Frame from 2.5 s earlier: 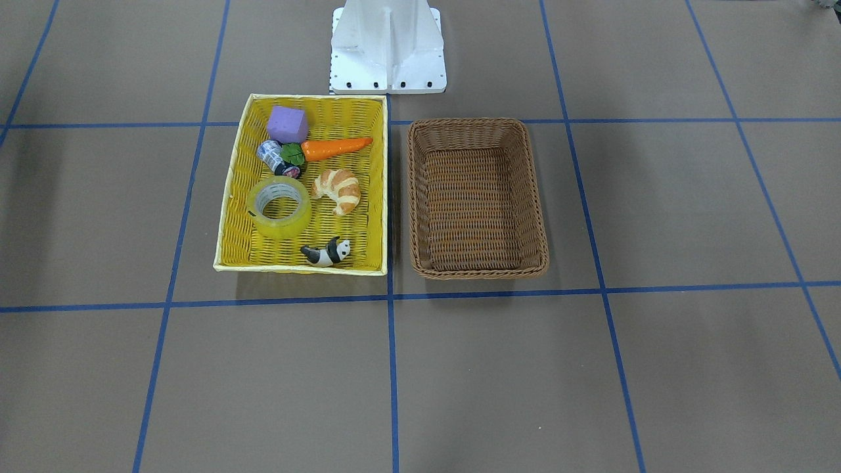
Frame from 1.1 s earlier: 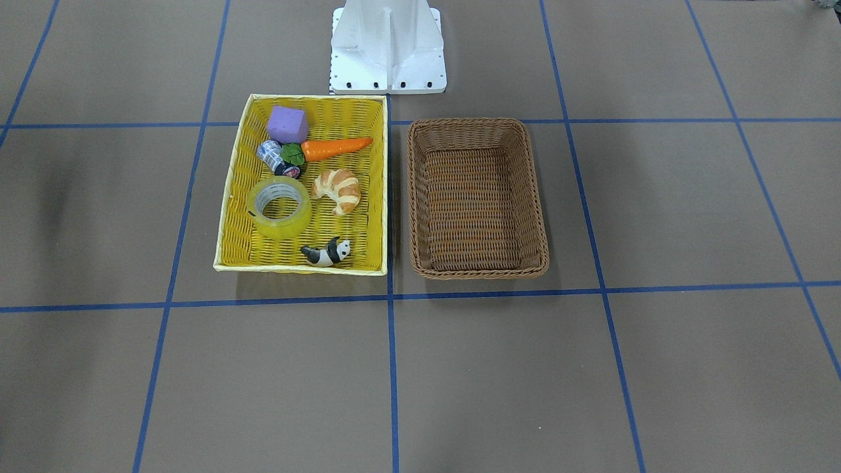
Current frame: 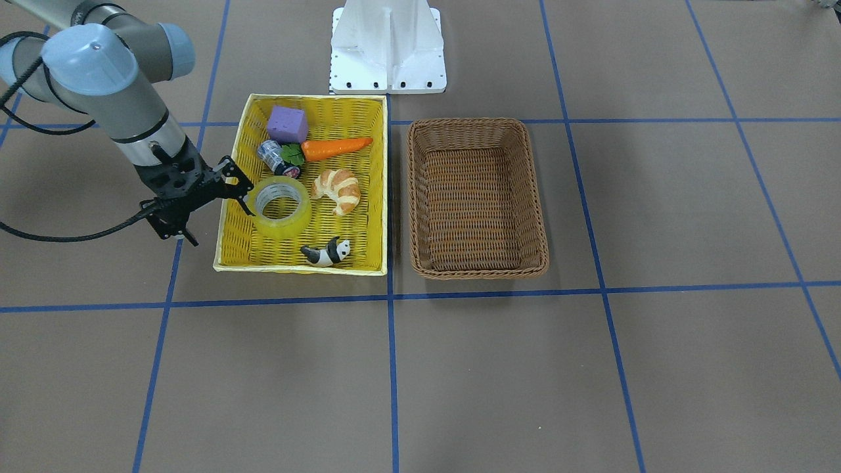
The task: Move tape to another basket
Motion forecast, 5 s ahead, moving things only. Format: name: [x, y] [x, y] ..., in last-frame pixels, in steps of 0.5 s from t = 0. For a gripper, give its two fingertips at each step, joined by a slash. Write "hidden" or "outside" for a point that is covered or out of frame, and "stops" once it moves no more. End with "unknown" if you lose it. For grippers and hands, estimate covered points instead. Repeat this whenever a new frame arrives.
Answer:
yellow tape roll: [280, 208] [280, 208] [280, 208] [282, 209] [293, 216] [304, 224] [326, 223] [367, 209] [407, 194] [421, 185] [413, 181]
robot's left gripper: outside outside outside outside outside outside/[824, 203] [678, 225]/[633, 183] [523, 187]/[488, 138] [465, 173]/[431, 124] [468, 174]/[433, 125] [473, 178]/[438, 130]
robot's right gripper: [246, 215]/[198, 243] [273, 203]/[231, 229] [278, 208]/[246, 228] [264, 216]/[254, 222] [238, 223]/[227, 229] [248, 235]/[235, 240] [309, 229]/[296, 235] [378, 208]/[366, 214] [403, 195]/[391, 201] [393, 193]/[381, 199] [386, 190]/[374, 196]

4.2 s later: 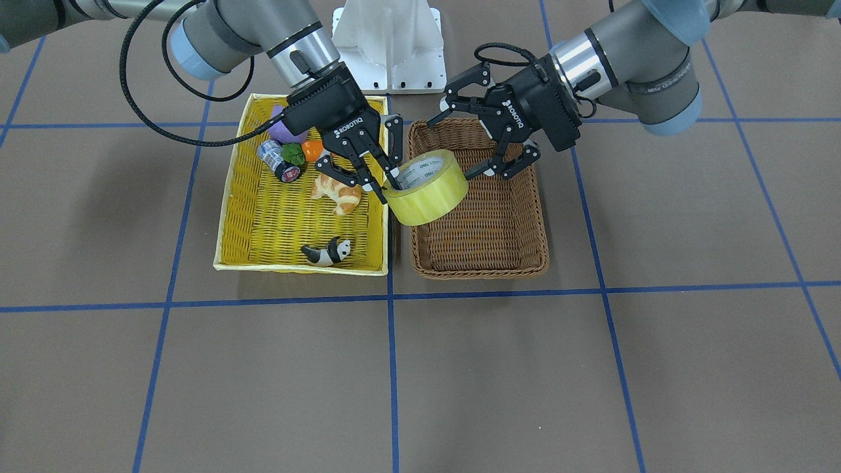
yellow tape roll: [426, 188] [417, 183] [416, 177] [428, 169] [436, 170] [444, 172] [452, 179] [458, 187] [458, 196] [457, 205] [462, 211]
robot's left gripper: [464, 173]/[430, 124] [472, 176]/[437, 127] [473, 179]/[438, 131] [471, 180]/[437, 133] [460, 172]/[439, 146] [475, 177]/[454, 154] [489, 176]/[473, 164] [481, 186]/[468, 177] [482, 198]/[468, 190] [485, 206]/[470, 198] [485, 205]/[469, 196]
robot's right gripper: [403, 190]/[391, 197] [384, 195]/[372, 201] [395, 182]/[383, 189] [404, 177]/[392, 184] [408, 167]/[390, 178] [364, 169]/[312, 196] [179, 257]/[120, 271] outside outside outside outside

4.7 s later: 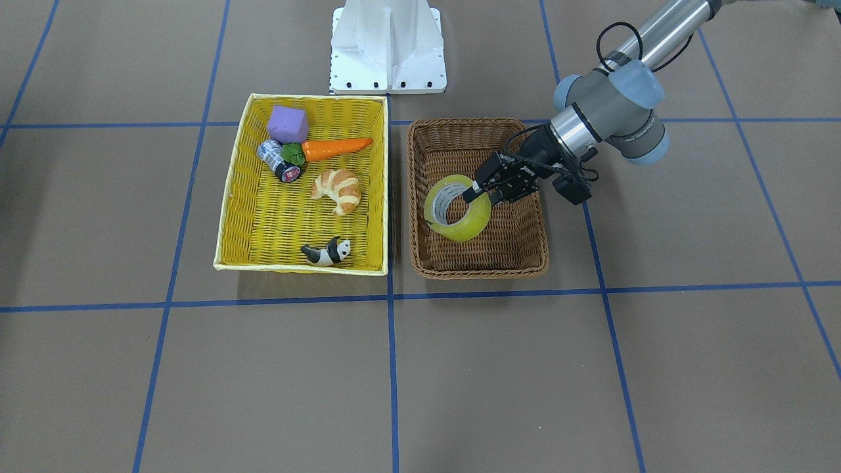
yellow tape roll: [457, 208] [465, 212] [472, 217] stops
robot's left gripper: [483, 205]/[468, 197] [492, 207]/[473, 195] [557, 233]/[527, 212] [696, 273]/[652, 254] outside/[811, 263] outside outside outside outside outside outside

